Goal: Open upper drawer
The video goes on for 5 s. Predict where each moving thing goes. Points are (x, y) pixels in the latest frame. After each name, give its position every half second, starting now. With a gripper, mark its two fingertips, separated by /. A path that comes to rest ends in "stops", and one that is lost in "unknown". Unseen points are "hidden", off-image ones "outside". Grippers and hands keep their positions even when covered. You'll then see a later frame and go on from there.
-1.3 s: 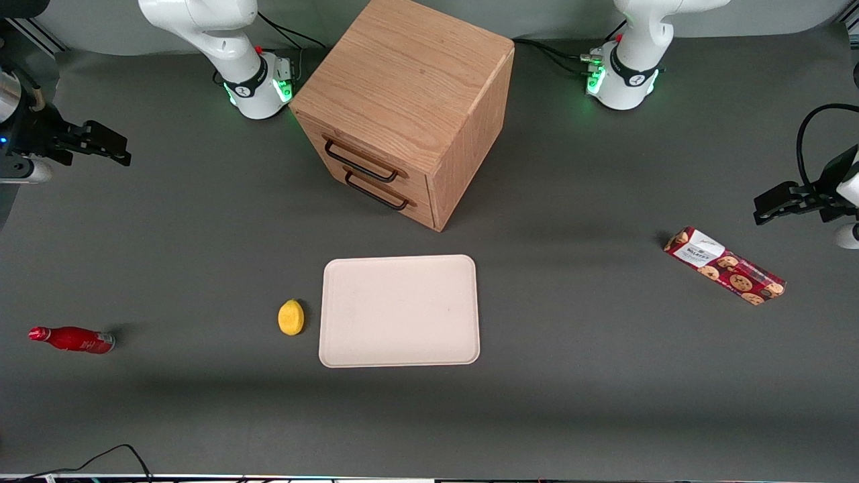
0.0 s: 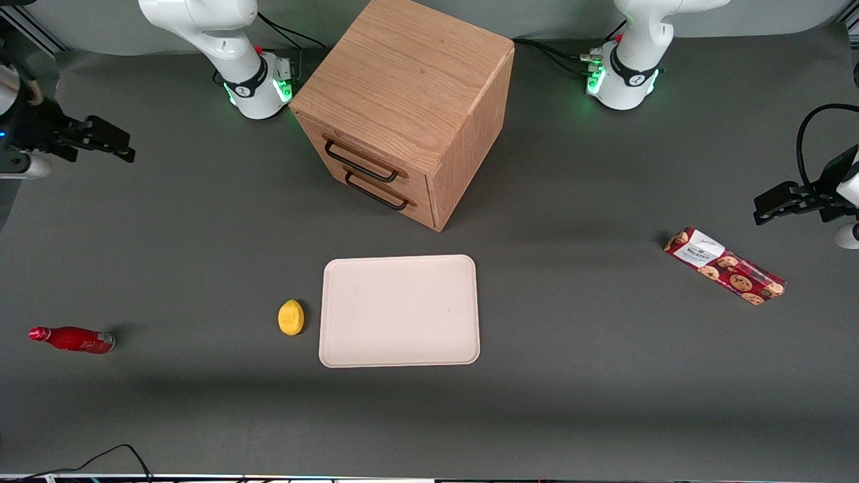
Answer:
upper wooden drawer: (399, 111) (399, 111) (399, 111) (399, 111) (399, 111) (399, 111) (399, 111) (395, 116) (382, 136) (368, 156) (353, 178)
gripper: (81, 157)/(134, 157) (208, 135)/(258, 112) (276, 162)/(304, 122) (314, 194)/(337, 155) (328, 197)/(350, 161) (342, 192)/(364, 157) (344, 196)/(366, 163) (339, 204)/(361, 171) (326, 233)/(349, 201) (314, 257)/(338, 224) (289, 282)/(313, 247)

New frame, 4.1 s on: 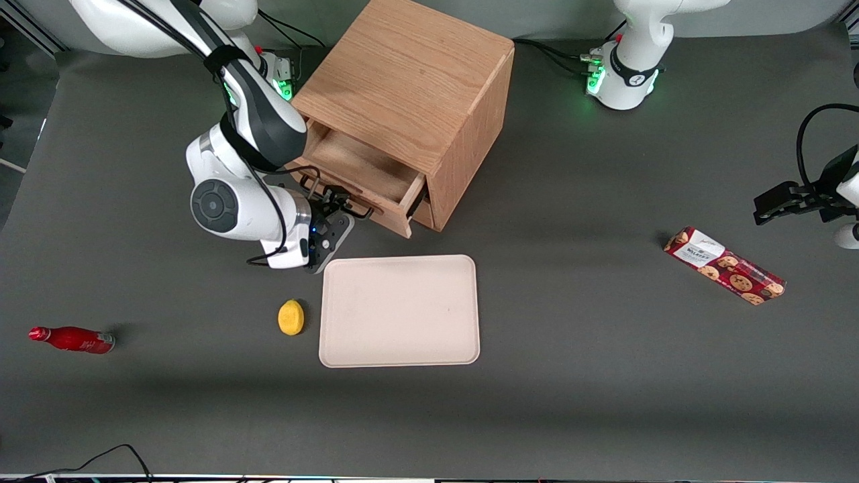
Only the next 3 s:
upper wooden drawer: (378, 141) (363, 162) (348, 184) (334, 204) (331, 208) stops
gripper: (325, 239)/(348, 207) (310, 263)/(334, 230) (284, 286)/(308, 252) (256, 308)/(282, 273) (236, 312)/(263, 274) (168, 261)/(208, 222) (103, 151)/(157, 137)

